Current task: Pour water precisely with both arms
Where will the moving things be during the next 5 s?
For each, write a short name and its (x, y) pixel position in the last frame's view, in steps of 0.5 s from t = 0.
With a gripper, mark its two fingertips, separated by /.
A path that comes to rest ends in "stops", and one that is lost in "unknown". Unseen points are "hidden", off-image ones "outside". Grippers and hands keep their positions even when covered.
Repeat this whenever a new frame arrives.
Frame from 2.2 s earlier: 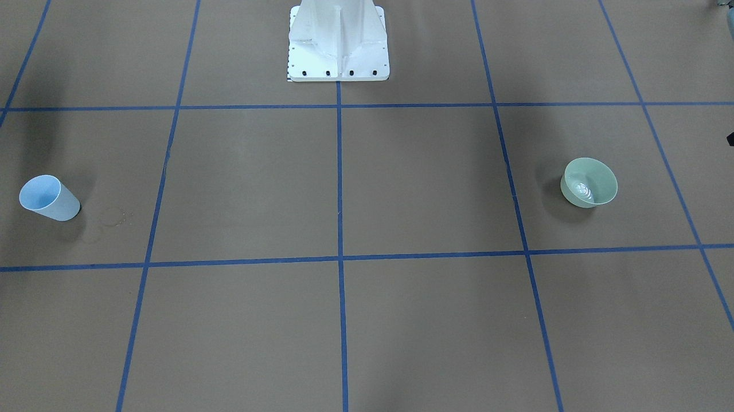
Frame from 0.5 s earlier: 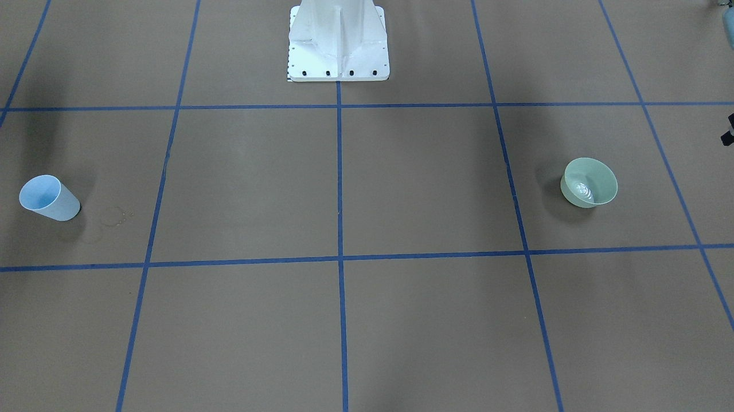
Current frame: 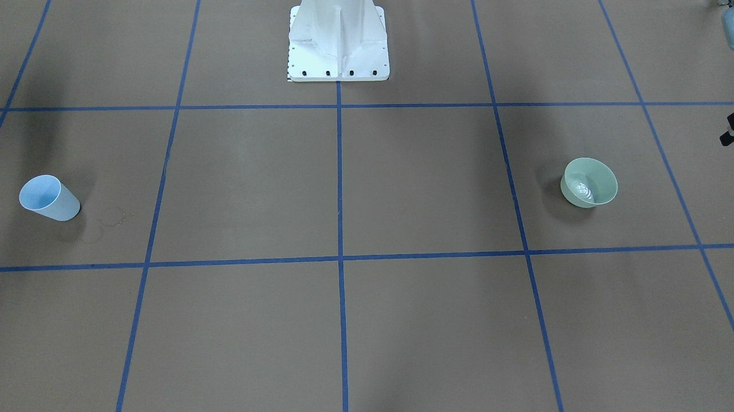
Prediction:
pale green bowl: (588, 183) (588, 183) (588, 183) (588, 183) (588, 183) (582, 182) (572, 180) (480, 186) (403, 192) (351, 196) (338, 197)
robot's left gripper: outside/(716, 144) (728, 154)/(686, 149) (669, 168)/(629, 163) (641, 177)/(603, 170) (632, 179)/(595, 175) (616, 182)/(595, 179) (586, 182)/(585, 182) (508, 192)/(507, 192) (397, 188)/(396, 188) (365, 194)/(363, 194) (364, 194)/(362, 194)

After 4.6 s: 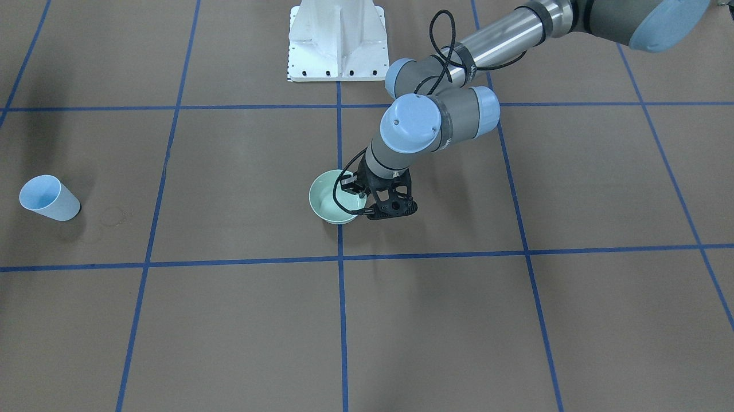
robot's left gripper: (364, 194)/(362, 194) (364, 194)/(363, 194) (365, 194)/(363, 194) (374, 191)/(352, 194) (387, 181)/(361, 185) (434, 173)/(404, 179) (457, 174)/(421, 181) stops
robot's right gripper: outside outside outside outside outside (30, 151)/outside (31, 153)/outside (36, 159)/outside (49, 168)/(7, 190) (61, 174)/(20, 196) (67, 180)/(27, 202)

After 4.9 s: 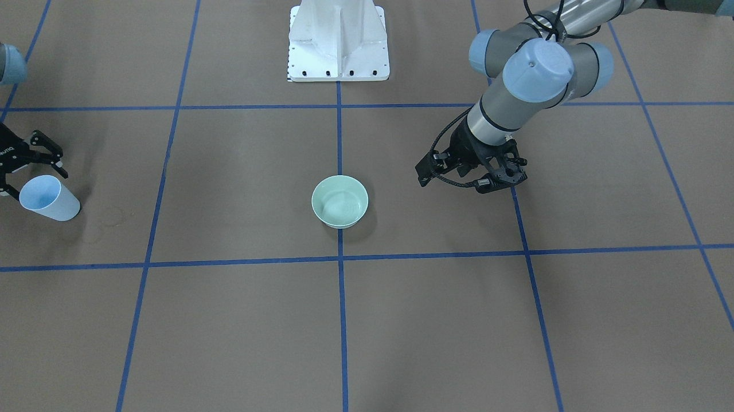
light blue cup: (49, 198) (49, 198) (49, 198) (49, 198) (49, 198) (50, 199) (57, 205) (63, 211) (91, 216) (154, 220) (195, 208)
robot's left gripper: (459, 174)/(423, 182) (460, 174)/(424, 182) (461, 174)/(424, 182) (461, 174)/(424, 182) (461, 174)/(425, 182) (461, 174)/(425, 182) (462, 174)/(426, 182) (462, 173)/(426, 180) (463, 172)/(427, 180) (471, 175)/(435, 183) (477, 179)/(441, 187)
robot's right gripper: (66, 179)/(26, 201) (70, 185)/(31, 206) (68, 189)/(28, 210) (67, 189)/(27, 211) (68, 189)/(28, 211) (71, 191)/(33, 212) (71, 192)/(34, 212) (73, 199)/(43, 216) (102, 217)/(71, 235) (174, 216)/(145, 234) (257, 190)/(229, 206)

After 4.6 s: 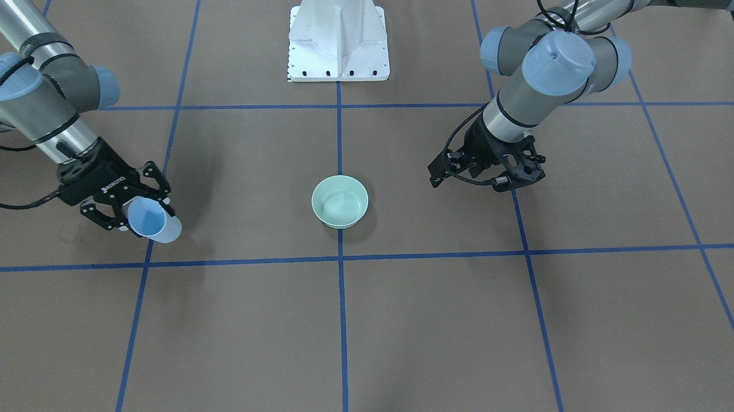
light blue cup: (154, 220) (209, 204) (264, 188) (304, 177) (306, 178) (307, 179) (308, 180) (307, 181) (305, 181) (302, 181) (295, 177)
robot's left gripper: (473, 176)/(437, 184) (481, 180)/(445, 188) (515, 185)/(479, 191) (536, 186)/(499, 192) (539, 185)/(503, 191) (541, 184)/(505, 190) stops
robot's right gripper: (197, 211)/(168, 229) (271, 185)/(243, 200) (297, 172)/(271, 184) (322, 178)/(300, 190) (323, 182)/(307, 197) (317, 178)/(304, 195) (318, 181)/(306, 199) (314, 185)/(304, 203) (311, 182)/(305, 200) (313, 179)/(310, 197) (307, 177)/(295, 192)

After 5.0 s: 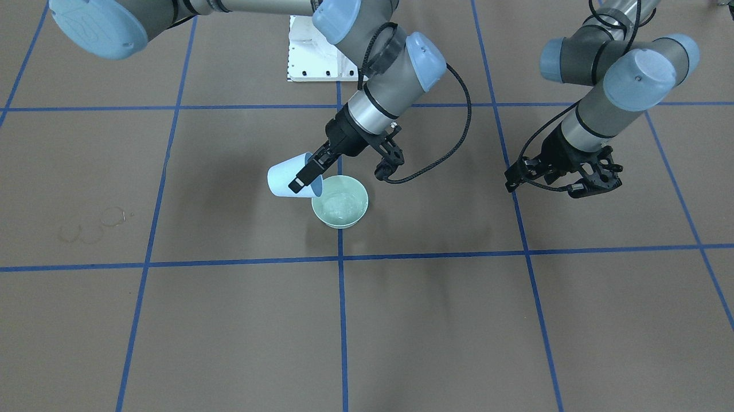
light blue cup: (295, 176) (220, 188) (146, 201) (72, 213) (58, 219) (67, 221) (78, 222) (87, 223) stops
robot's left gripper: (545, 182)/(510, 188) (545, 181)/(509, 188) (543, 182)/(507, 188) (542, 181)/(505, 186) (542, 180)/(506, 186) (542, 180)/(506, 186) (543, 179)/(506, 185) (544, 178)/(507, 184) (542, 178)/(506, 184) (509, 178)/(472, 182) (422, 183)/(383, 187)
robot's right gripper: (306, 178)/(292, 192) (252, 205)/(221, 215) (137, 207)/(99, 218) (83, 215)/(45, 224) (76, 222)/(41, 228) (87, 224)/(54, 230) (96, 226)/(63, 231) (108, 223)/(63, 230) (101, 208)/(55, 217) (53, 199)/(6, 208) outside

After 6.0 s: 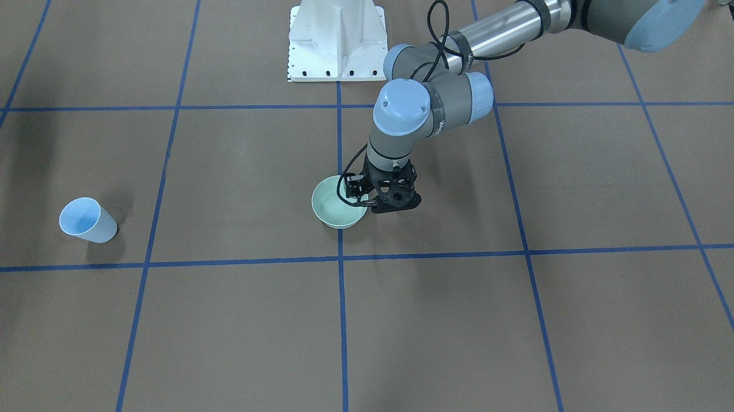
pale green bowl: (339, 201) (344, 200) (349, 199) (454, 192) (580, 184) (596, 182) (603, 181) stops
robot's left gripper: (391, 195)/(358, 199) (367, 196)/(364, 196) (390, 198)/(388, 198) (511, 187)/(510, 186) (607, 187)/(606, 187) (635, 186)/(633, 186) (629, 180)/(625, 179) (643, 180)/(618, 176) (705, 170)/(663, 163) outside outside

